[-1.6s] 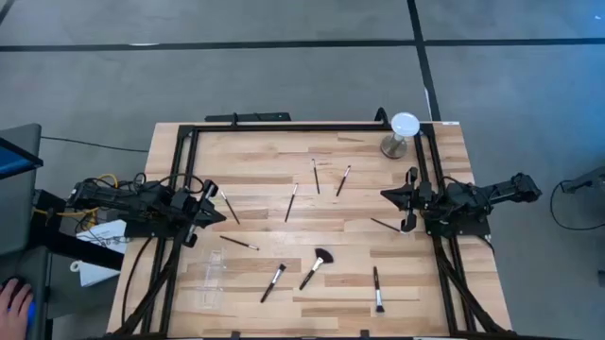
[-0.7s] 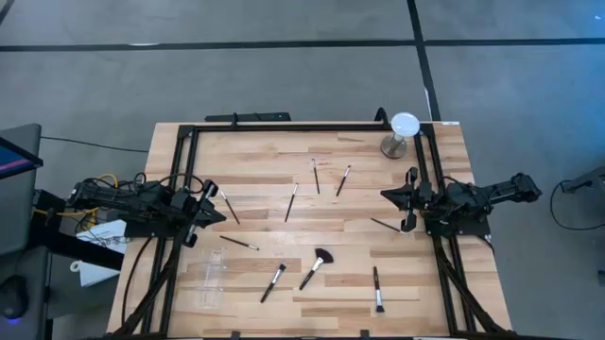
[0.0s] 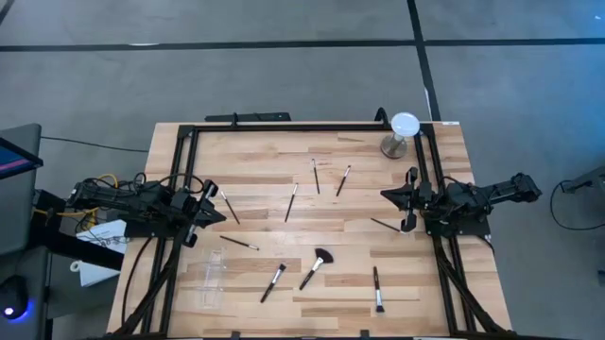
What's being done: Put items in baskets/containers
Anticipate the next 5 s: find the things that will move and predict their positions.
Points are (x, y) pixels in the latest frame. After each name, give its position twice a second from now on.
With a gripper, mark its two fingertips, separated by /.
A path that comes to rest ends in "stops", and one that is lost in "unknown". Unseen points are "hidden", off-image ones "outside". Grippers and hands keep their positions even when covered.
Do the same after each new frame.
robot's left gripper: (226, 219)/(226, 219) (226, 219)/(226, 219) (226, 219)/(226, 219) (226, 219)/(226, 219) (223, 216)/(222, 217) (239, 200)/(239, 200) (251, 192)/(251, 192) (253, 183)/(254, 187) (253, 196)/(254, 200) stops
robot's right gripper: (380, 192)/(380, 192) (380, 192)/(380, 192) (380, 192)/(380, 192) (380, 192)/(380, 192) (386, 184)/(386, 184) (387, 179)/(387, 179) (370, 184)/(370, 184) (350, 171)/(353, 169) (343, 175)/(347, 174) stops

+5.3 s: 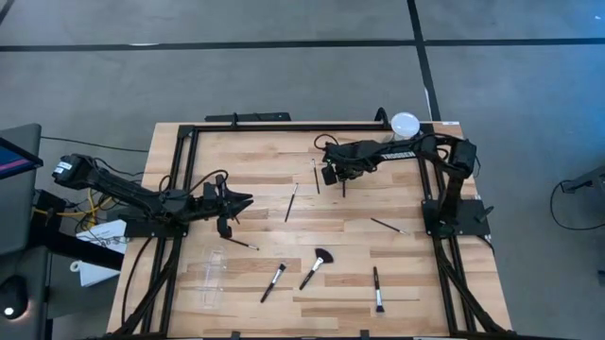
small black makeup brush with silver ferrule: (344, 181) (345, 181) (328, 192) (311, 203) (295, 212) (290, 216) (291, 217) (291, 217) (291, 219) (285, 226) (255, 253)
robot's left gripper: (253, 197)/(254, 201) (253, 197)/(254, 201) (253, 197)/(254, 201) (254, 209)/(253, 213) (255, 204)/(253, 216) (285, 201)/(284, 217) (289, 206)/(287, 221) (290, 209)/(289, 219) (297, 213)/(297, 218) (296, 220)/(296, 221) (262, 259)/(262, 260)
robot's right gripper: (342, 175)/(346, 174) (344, 179)/(346, 178) (343, 179)/(344, 179) (310, 194)/(310, 193) (292, 209)/(292, 208) (289, 215)/(289, 215) (289, 217)/(289, 217) (289, 217)/(289, 216) (289, 217)/(289, 217) (290, 221)/(289, 218) (296, 243)/(295, 239)

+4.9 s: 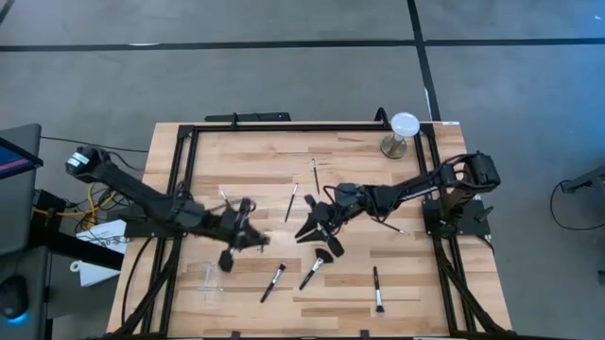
small black makeup brush with silver ferrule: (262, 245) (228, 284) (222, 275) (218, 271) (216, 270) stops
robot's left gripper: (269, 243)/(269, 245) (238, 281)/(238, 282) (227, 262)/(227, 263) (224, 271)/(224, 272) (216, 270)/(216, 272) (219, 264)/(219, 266) (219, 266)/(219, 268) (219, 267)/(217, 274) (230, 243)/(230, 251) (266, 229)/(267, 237) (277, 232)/(277, 239)
robot's right gripper: (297, 241)/(295, 238) (296, 250)/(295, 246) (299, 257)/(298, 253) (303, 267)/(302, 263) (303, 266)/(302, 262) (303, 263)/(302, 259) (302, 260)/(301, 256) (308, 275)/(307, 271) (305, 264)/(305, 260) (301, 251)/(302, 248) (308, 257)/(309, 254)

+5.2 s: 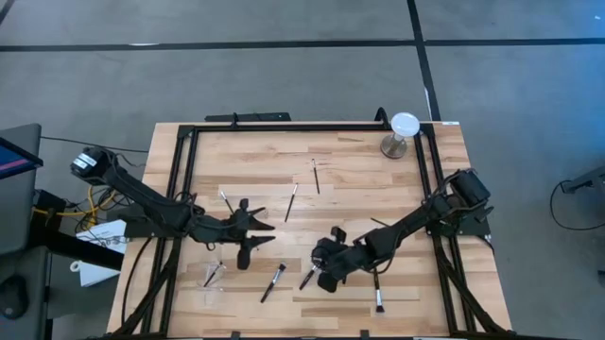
thin black makeup brush: (389, 227) (389, 227) (389, 227) (389, 227) (389, 227) (382, 228) (374, 229) (355, 233) (318, 241) (299, 241) (293, 241)
robot's left gripper: (275, 229)/(276, 237) (272, 225)/(273, 233) (272, 234)/(272, 241) (270, 241)/(269, 248) (263, 255)/(262, 261) (257, 258)/(256, 262) (254, 258)/(254, 261) (268, 242)/(268, 249) (278, 228)/(278, 236) (288, 241)/(288, 246) (293, 240)/(293, 244)
robot's right gripper: (312, 259)/(313, 256) (348, 243)/(350, 240) (380, 238)/(381, 235) (396, 227)/(398, 224) (397, 229)/(400, 224) (397, 232)/(400, 225) (394, 231)/(395, 231) (368, 240)/(368, 240) (326, 238)/(326, 238) (305, 231)/(305, 231) (301, 234)/(301, 233)

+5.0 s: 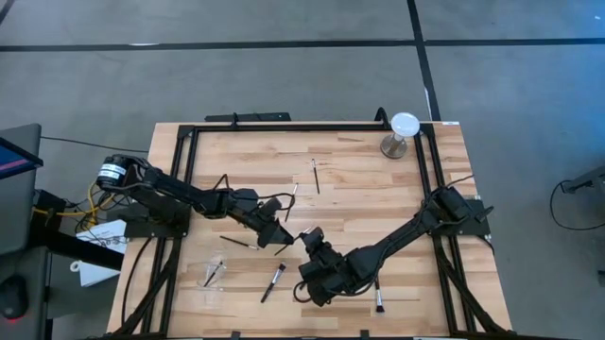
thin black makeup brush: (293, 241) (292, 240) (293, 239) (294, 229) (293, 226) (292, 228) stops
robot's left gripper: (293, 240)/(293, 244) (292, 243)/(292, 243) (292, 241)/(292, 241) (295, 227)/(295, 227) (289, 231)/(289, 231) (289, 231)/(289, 231) (289, 232)/(289, 232) (289, 232)/(289, 233) (289, 234)/(287, 242) (292, 224)/(290, 236) (296, 227)/(296, 232)
robot's right gripper: (301, 234)/(301, 233) (300, 232)/(300, 231) (301, 226)/(300, 224) (319, 221)/(322, 215) (303, 228)/(304, 222) (296, 229)/(297, 212) (285, 231)/(285, 214) (285, 223)/(285, 222) (285, 226)/(285, 226) stops

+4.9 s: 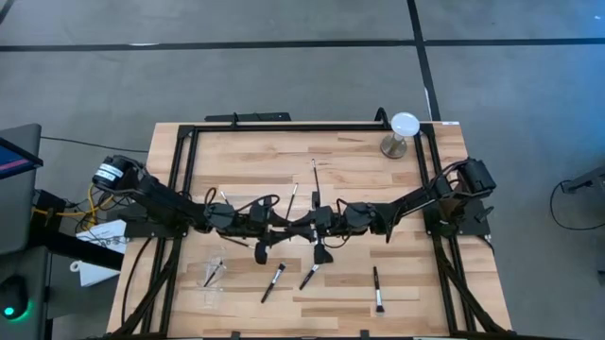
thin black makeup brush: (289, 229) (288, 232) (257, 248) (244, 255) (231, 262) (217, 268) (215, 272) stops
robot's left gripper: (297, 226)/(296, 233) (294, 233)/(294, 235) (262, 248)/(262, 249) (232, 270)/(232, 272) (225, 267)/(225, 268) (225, 265)/(224, 268) (226, 264)/(224, 273) (246, 231)/(247, 240) (278, 204)/(282, 211) (297, 191)/(300, 196) (290, 181)/(296, 189)
robot's right gripper: (285, 229)/(285, 228) (285, 232)/(285, 228) (287, 240)/(286, 232) (287, 242)/(286, 233) (288, 244)/(287, 236) (288, 245)/(287, 236) (288, 245)/(287, 236) (293, 244)/(293, 235) (323, 232)/(326, 225) (334, 249)/(336, 241) (333, 240)/(335, 233)

